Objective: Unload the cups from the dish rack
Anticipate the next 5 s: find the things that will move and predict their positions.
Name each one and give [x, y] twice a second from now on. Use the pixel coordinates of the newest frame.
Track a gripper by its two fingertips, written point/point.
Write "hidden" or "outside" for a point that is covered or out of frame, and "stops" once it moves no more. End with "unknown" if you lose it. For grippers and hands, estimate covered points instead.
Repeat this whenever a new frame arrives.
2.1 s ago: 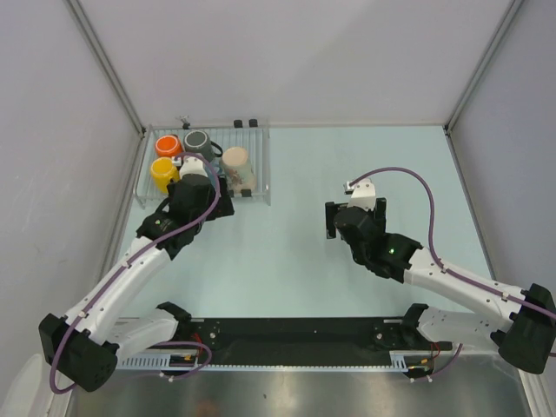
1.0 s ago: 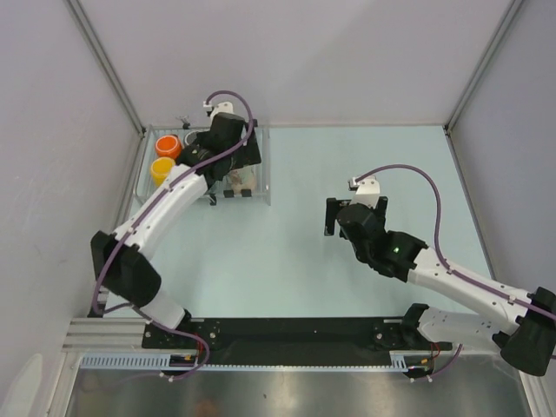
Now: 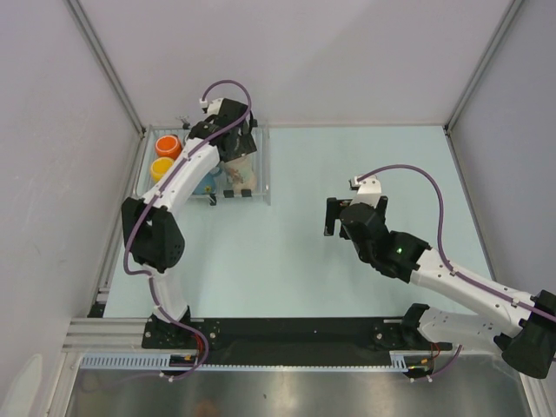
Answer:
cream patterned mug: [239, 169] [243, 169] [244, 169] [245, 169] [246, 169] [247, 169] [251, 166] [257, 167] [268, 178] [281, 181] [287, 187]
robot's left gripper: [217, 161]/[245, 151] [222, 157]/[250, 146] [226, 157]/[254, 148] [228, 159]/[256, 151] [230, 168]/[257, 160] [232, 167]/[255, 160] [236, 163]/[260, 157] [237, 155]/[262, 149] [249, 178]/[266, 169] [269, 186]/[276, 179] [274, 188]/[279, 183]
robot's right gripper: [329, 215]/[362, 213] [329, 215]/[361, 213] [328, 215]/[360, 214] [329, 214]/[361, 213] [330, 213]/[363, 212] [330, 213]/[362, 213] [333, 213]/[365, 215] [337, 205]/[367, 210] [337, 189]/[354, 198] [323, 191]/[327, 194] [304, 192]/[308, 194]

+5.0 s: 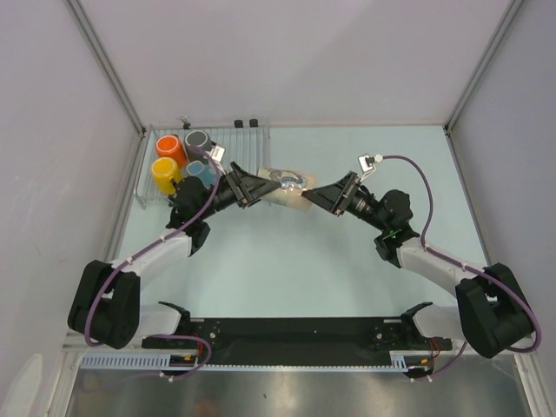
cream patterned mug: [288, 188] [290, 192] [291, 193] [324, 191] [373, 173] [414, 166] [436, 199] stops
robot's left gripper: [275, 189]/[279, 183] [280, 198]/[284, 193] [281, 197]/[284, 192] [279, 192]/[286, 185] [256, 201]/[273, 185] [242, 224]/[262, 207] [240, 228]/[261, 212] [241, 231]/[261, 215] [240, 230]/[262, 215] [211, 197]/[239, 185] [184, 182]/[213, 170]
robot's right gripper: [303, 192]/[306, 194] [290, 191]/[293, 193] [292, 190]/[292, 190] [320, 189]/[321, 189] [377, 156]/[380, 159] [407, 158]/[410, 161] [426, 190]/[428, 193] [427, 191]/[430, 193] [428, 179]/[436, 188] [380, 132]/[406, 150] [316, 191]/[346, 193]

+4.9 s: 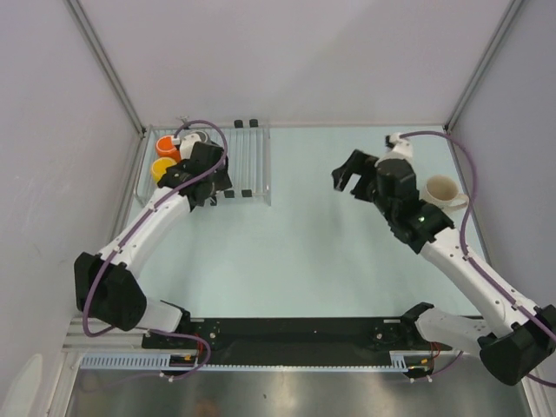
robot's left gripper: [189, 193]/[218, 182] [183, 172]/[210, 160] [166, 178]/[191, 162] [162, 178]/[187, 161] [151, 183]/[173, 165] [159, 186]/[180, 170] [157, 185]/[178, 168] [155, 182]/[176, 166] [156, 180]/[175, 166] [155, 181]/[175, 166] [151, 172]/[172, 156]
robot's right gripper: [335, 172]/[363, 179] [309, 204]/[338, 204] [308, 205]/[337, 205] [306, 208]/[335, 208] [309, 206]/[338, 206] [311, 207]/[339, 207] [310, 207]/[338, 208] [311, 208]/[338, 209] [311, 211]/[338, 214] [309, 212]/[336, 213] [307, 211]/[334, 213]

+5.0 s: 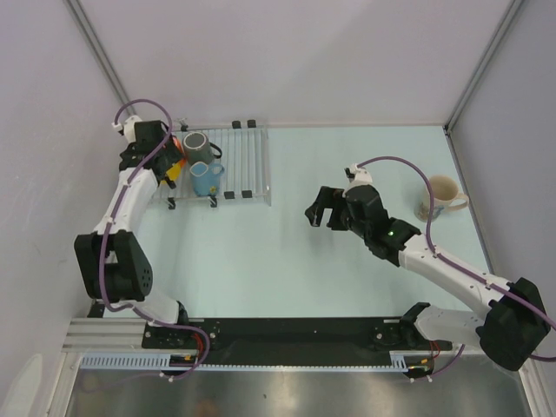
yellow mug: [164, 166] [191, 162] [237, 174] [273, 182] [291, 193] [295, 195] [295, 194] [334, 177] [334, 174] [320, 182] [318, 185]
robot's left gripper: [150, 172]/[172, 156] [171, 168]/[194, 152] [223, 179]/[241, 168] [269, 178]/[271, 180] [285, 192]/[285, 194] [290, 195]/[290, 196] [290, 196]/[291, 199] [269, 180]/[282, 177] [234, 196]/[256, 186] [217, 205]/[241, 192] [219, 213]/[243, 199]
robot's right gripper: [307, 212]/[333, 213] [319, 199]/[343, 203] [323, 191]/[348, 196] [312, 191]/[322, 193] [311, 191]/[312, 188] [292, 189]/[293, 188] [291, 188]/[291, 188] [324, 171]/[326, 171] [321, 169]/[324, 169] [307, 177]/[309, 177] [306, 185]/[308, 185]

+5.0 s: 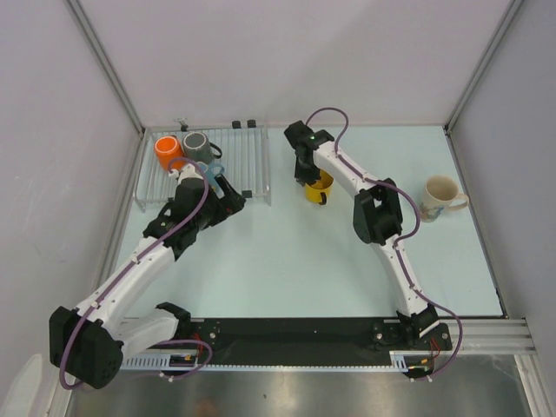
robot's left gripper: [219, 213]/[243, 199] [220, 213]/[244, 200] [197, 186]/[227, 173] [165, 161]/[190, 143] [161, 160]/[184, 145] [152, 147]/[173, 129] [157, 155]/[177, 138] [159, 156]/[178, 139] [160, 157]/[178, 142] [161, 160]/[179, 146] [155, 147]/[176, 131]
robot's right gripper: [306, 185]/[308, 185] [301, 183]/[312, 184] [315, 146]/[330, 149] [335, 174]/[350, 176] [322, 191]/[337, 191] [313, 198]/[328, 197] [313, 199]/[328, 198] [312, 201]/[327, 200] [313, 203]/[328, 203] [317, 205]/[332, 204] [312, 206]/[325, 206]

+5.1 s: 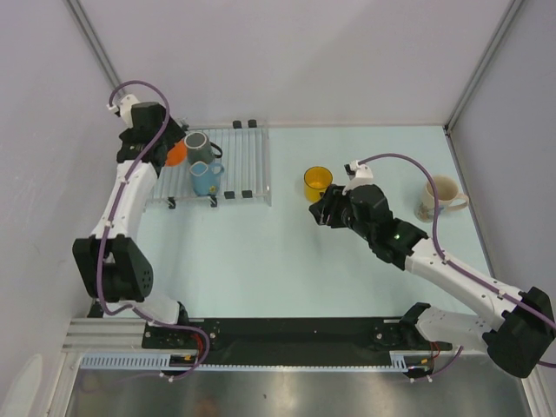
orange mug: [170, 149] [199, 171] [229, 179] [251, 180] [265, 185] [271, 192] [277, 191] [313, 193] [339, 226] [335, 235] [321, 232]
robot's left gripper: [154, 149]/[175, 131] [178, 170]/[199, 154] [213, 182]/[227, 168] [239, 178]/[244, 170] [255, 182]/[259, 178] [261, 188]/[265, 184] [263, 189]/[268, 184] [241, 170]/[255, 165] [237, 192]/[254, 183] [235, 211]/[253, 201] [236, 214]/[254, 204]
robot's right gripper: [311, 207]/[324, 207] [310, 197]/[324, 197] [300, 188]/[308, 187] [287, 200]/[288, 201] [280, 194]/[280, 194] [268, 192]/[268, 192] [272, 193]/[272, 193] [301, 192]/[302, 192] [329, 233]/[332, 233] [317, 237]/[320, 237] [305, 235]/[308, 235]

